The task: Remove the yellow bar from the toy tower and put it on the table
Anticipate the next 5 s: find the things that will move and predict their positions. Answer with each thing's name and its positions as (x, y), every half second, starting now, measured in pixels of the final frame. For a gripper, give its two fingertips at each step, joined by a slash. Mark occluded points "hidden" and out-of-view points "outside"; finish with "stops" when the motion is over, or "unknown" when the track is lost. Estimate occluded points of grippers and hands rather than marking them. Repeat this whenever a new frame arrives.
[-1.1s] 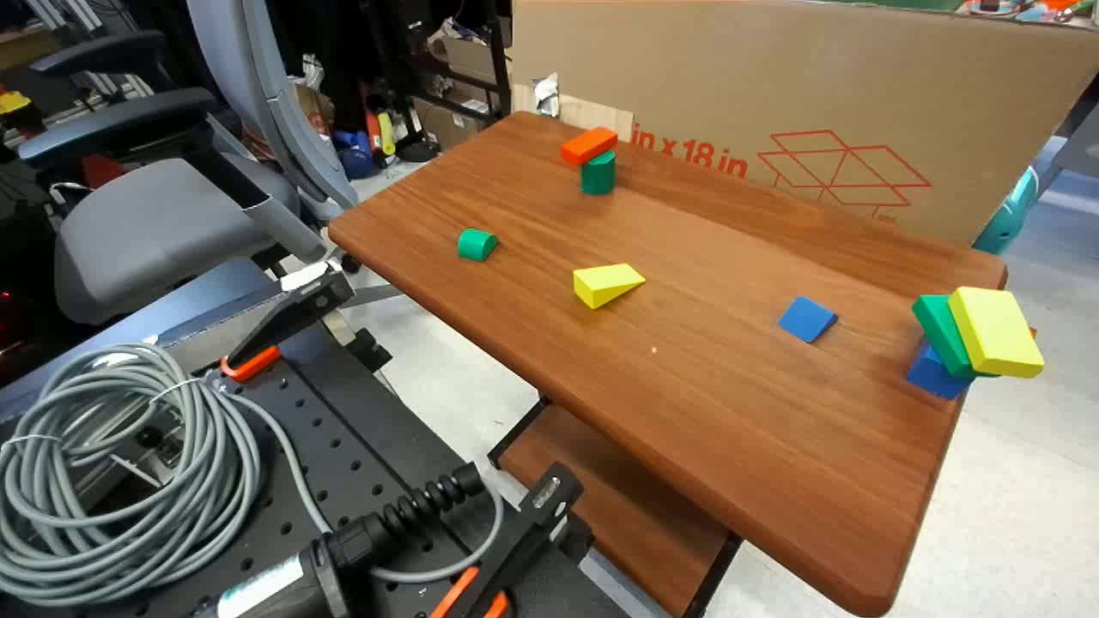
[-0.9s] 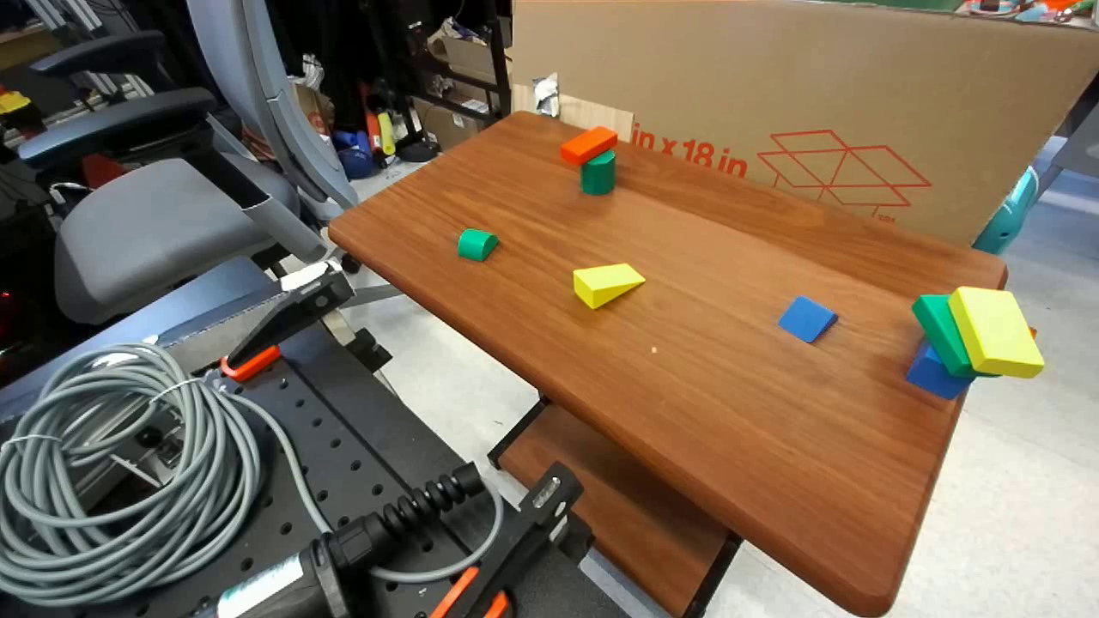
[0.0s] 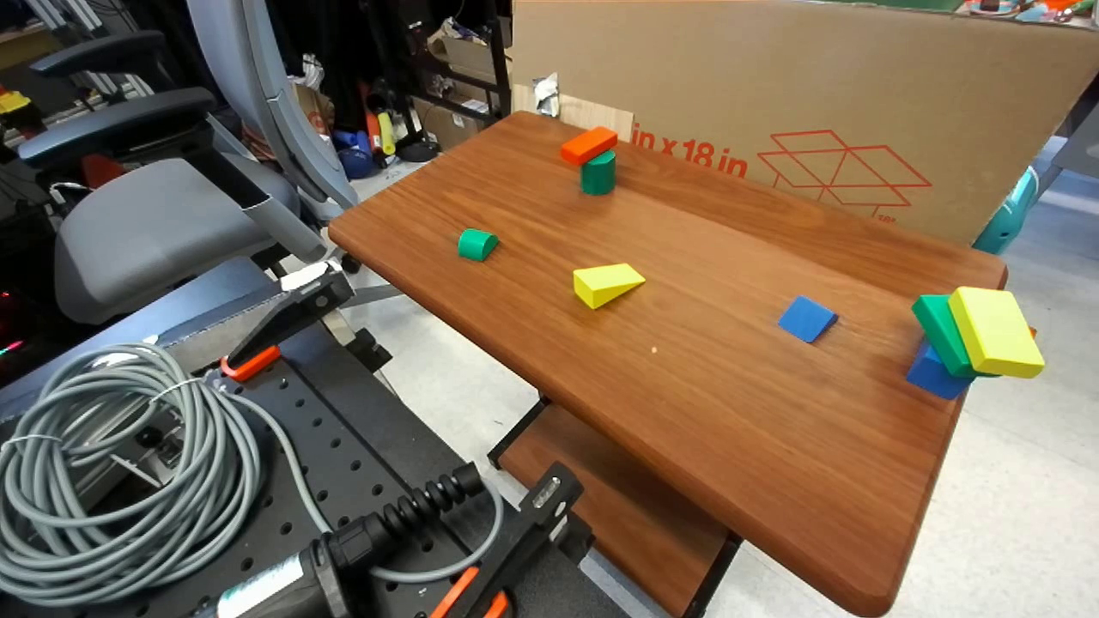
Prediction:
gripper: outside outside outside outside outside outside outside/(1096, 129) outside/(1069, 243) outside/(1069, 306) outside/(1045, 304) outside/(967, 311)

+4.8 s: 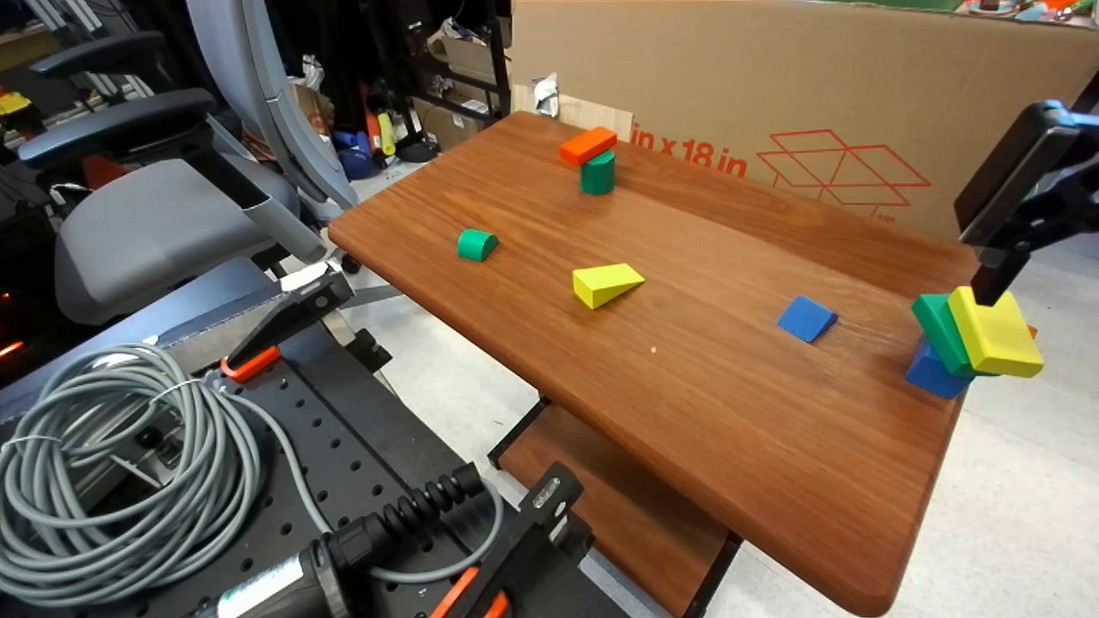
yellow rectangular bar: (996, 331) (996, 331) (996, 331) (1026, 276) (1056, 220) (1078, 198) (1096, 199) (997, 291) (935, 324) (907, 391) (907, 437)
gripper: outside/(988, 299) outside/(952, 327) (1077, 361)/(955, 340) (1035, 347)/(970, 337) (1056, 262)/(987, 258) outside/(1082, 195) outside/(1094, 242) (1044, 314)/(963, 325) (963, 323)/(909, 341) (940, 397)/(896, 416) (938, 443)/(897, 462)

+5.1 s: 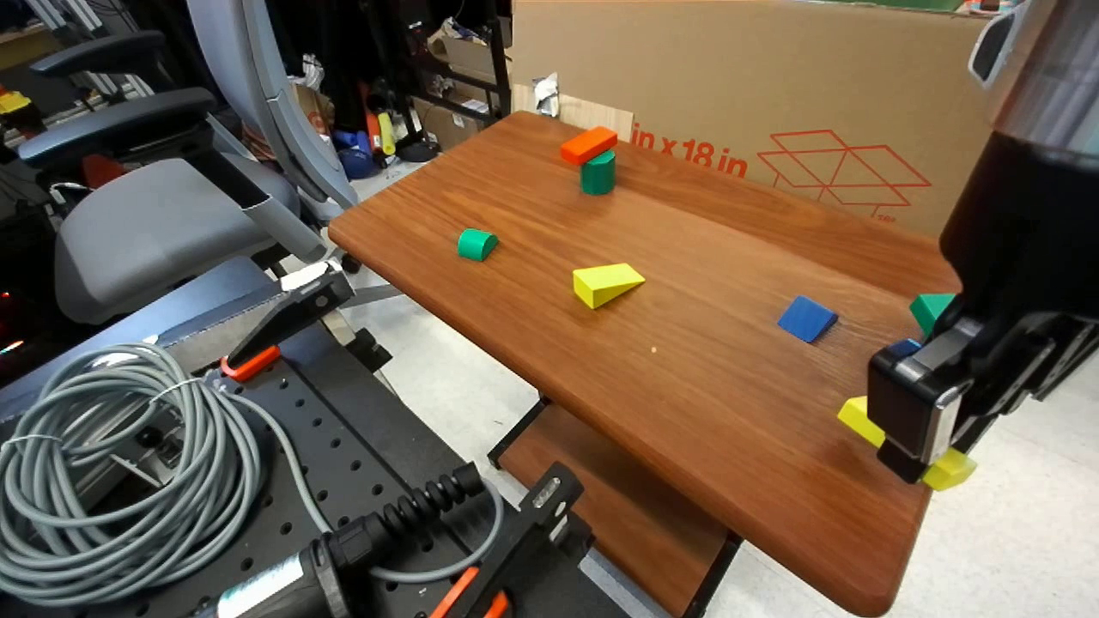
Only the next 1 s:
yellow rectangular bar: (907, 443) (885, 446) (867, 436)
gripper: (938, 447)/(898, 467) (915, 448)/(877, 467) (952, 395)/(862, 433)

